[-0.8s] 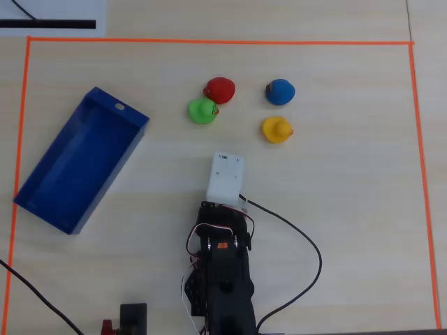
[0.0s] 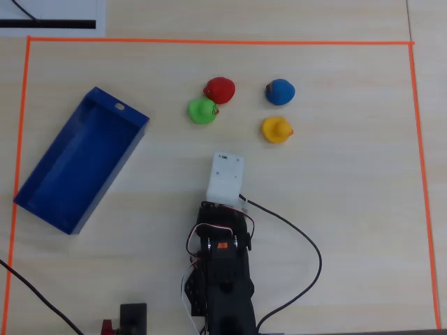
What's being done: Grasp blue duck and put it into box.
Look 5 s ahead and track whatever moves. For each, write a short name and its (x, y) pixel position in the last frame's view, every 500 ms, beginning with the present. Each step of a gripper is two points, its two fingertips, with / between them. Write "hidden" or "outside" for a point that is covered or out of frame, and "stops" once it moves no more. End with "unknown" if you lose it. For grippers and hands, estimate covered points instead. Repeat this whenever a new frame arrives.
blue rubber duck: (280, 92) (280, 92) (280, 92) (280, 92) (280, 92) (280, 92) (280, 92) (281, 92) (254, 80) (221, 66) hidden
gripper: (217, 208)/(215, 207) (217, 208)/(215, 207) (217, 208)/(215, 207) (217, 208)/(217, 208) (242, 170)/(232, 166) (282, 82)/(256, 67) (288, 87)/(265, 74) (289, 94)/(269, 81) (284, 93)/(279, 89) (212, 71)/(208, 67) (96, 149)/(91, 147)

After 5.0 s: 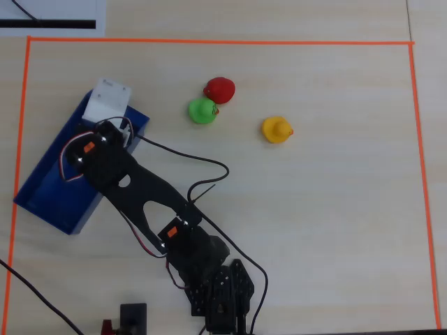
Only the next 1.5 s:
gripper: (96, 149)/(91, 147) (108, 151)/(78, 143) (207, 142)/(207, 142) (218, 186)/(218, 186)

